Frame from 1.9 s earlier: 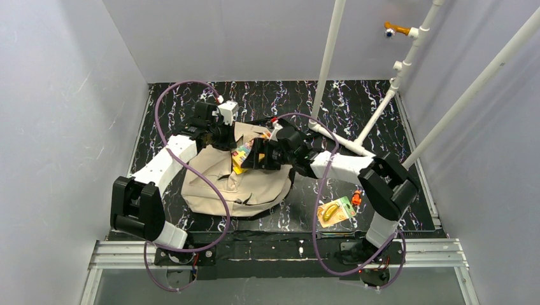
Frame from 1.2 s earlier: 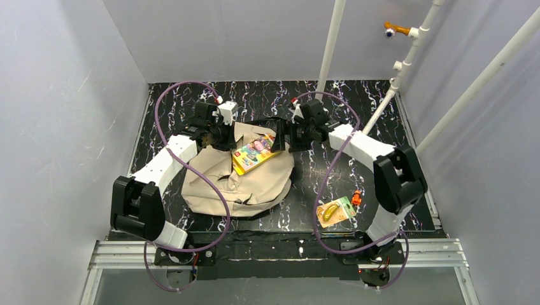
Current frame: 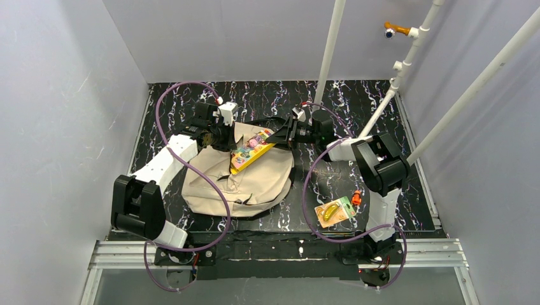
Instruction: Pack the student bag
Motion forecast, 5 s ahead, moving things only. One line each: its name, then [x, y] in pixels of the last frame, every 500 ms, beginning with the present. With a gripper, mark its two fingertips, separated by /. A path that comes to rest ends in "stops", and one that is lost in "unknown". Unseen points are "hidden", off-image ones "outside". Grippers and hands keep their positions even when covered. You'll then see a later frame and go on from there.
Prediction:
colourful yellow box: [252, 151] [252, 148] [248, 148] [244, 149] [239, 153] [235, 155] [230, 157] [230, 156] [233, 156] [234, 156] hidden
robot's left gripper: [237, 146]/[237, 146] [237, 146]/[237, 146] [234, 144]/[234, 144] [232, 143]/[232, 143] [231, 143]/[231, 143] [230, 144]/[230, 144] [228, 143]/[228, 143] [228, 139]/[228, 139] [234, 140]/[234, 140] stops
robot's right gripper: [266, 140]/[267, 144] [265, 140]/[266, 142] [256, 140]/[257, 142] [252, 144]/[254, 145] [241, 151]/[243, 153] [237, 154]/[239, 156] [229, 153]/[230, 155] [222, 148]/[228, 154] [231, 158]/[241, 163] [229, 159]/[230, 160] [228, 156]/[229, 156]

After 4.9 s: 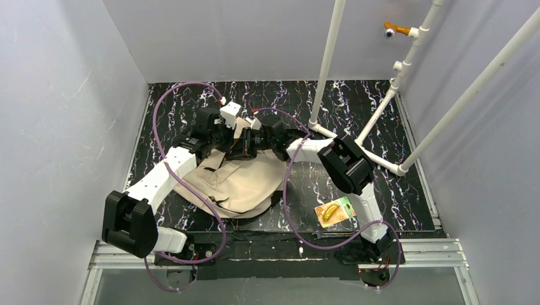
banana eraser pack: [335, 211] [335, 211] [335, 211] [335, 211] [335, 211] [335, 211] [306, 196] [271, 179] [242, 164] [235, 159] [233, 155]
robot's right gripper: [226, 155]/[227, 155] [227, 153]/[228, 153] [283, 151]/[306, 151] [323, 201]/[346, 210] [322, 208]/[339, 215] [324, 210]/[334, 215] [315, 196]/[322, 199] [247, 175]/[253, 174] [238, 171]/[243, 169] [232, 164]/[238, 162] [230, 156]/[235, 157]

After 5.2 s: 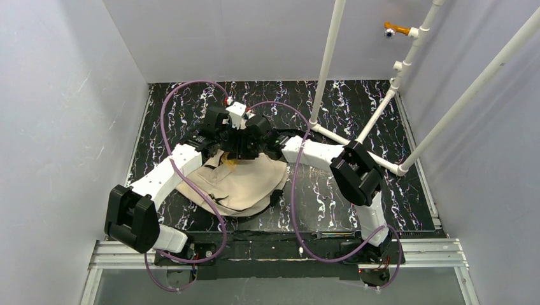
small orange item: hidden [356, 198] [356, 198] [356, 198] [356, 198] hidden [356, 198] [356, 198] [356, 198] [353, 198] [275, 159]
robot's right gripper: [230, 156]/[235, 156] [229, 150]/[240, 153] [240, 151]/[246, 153] [240, 154]/[244, 156] [223, 145]/[223, 146] [246, 154]/[257, 158] [344, 166]/[368, 175] [348, 190]/[369, 201] [348, 198]/[361, 204] [342, 196]/[351, 199] [251, 163]/[257, 163]

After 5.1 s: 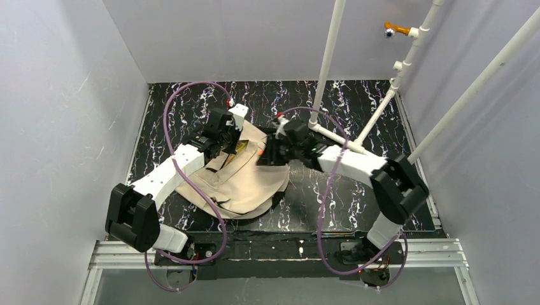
small orange item: [262, 152] [244, 155] [234, 155] [226, 155] hidden hidden hidden hidden hidden hidden hidden
robot's left gripper: [236, 142]/[236, 142] [234, 141]/[234, 141] [233, 140]/[233, 140] [233, 139]/[233, 139] [230, 137]/[230, 137] [227, 139]/[237, 143] [194, 173]/[215, 167] [171, 187]/[192, 176] [175, 193]/[195, 183] [195, 194]/[209, 187] [211, 168]/[224, 165]
robot's right gripper: [258, 163]/[264, 163] [229, 162]/[233, 163] [223, 154]/[228, 155] [224, 153]/[230, 154] [219, 151]/[225, 153] [243, 154]/[255, 154] [232, 157]/[246, 149] [198, 174]/[206, 154] [207, 171]/[210, 161] [212, 157]/[212, 157] [211, 154]/[211, 154]

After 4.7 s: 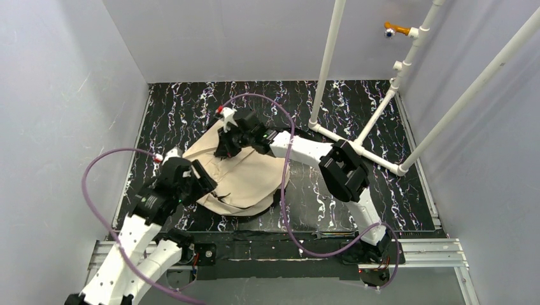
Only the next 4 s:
beige backpack: [235, 168] [234, 166] [232, 165] [230, 168] [230, 169] [228, 165] [199, 121] [194, 119] [194, 119]
robot's left gripper: [202, 191]/[216, 184] [213, 167]/[225, 166] [218, 166]/[218, 166] [214, 170]/[214, 170] [214, 172]/[215, 172] [205, 165]/[205, 165] [175, 126]/[175, 126] [171, 121]/[189, 112] [167, 111]/[193, 114]
robot's right gripper: [215, 154]/[215, 154] [210, 155]/[210, 155] [211, 154]/[211, 154] [241, 128]/[241, 128] [249, 129]/[249, 129] [250, 122]/[266, 116] [259, 145]/[278, 138] [266, 132]/[287, 124] [311, 121]/[339, 113]

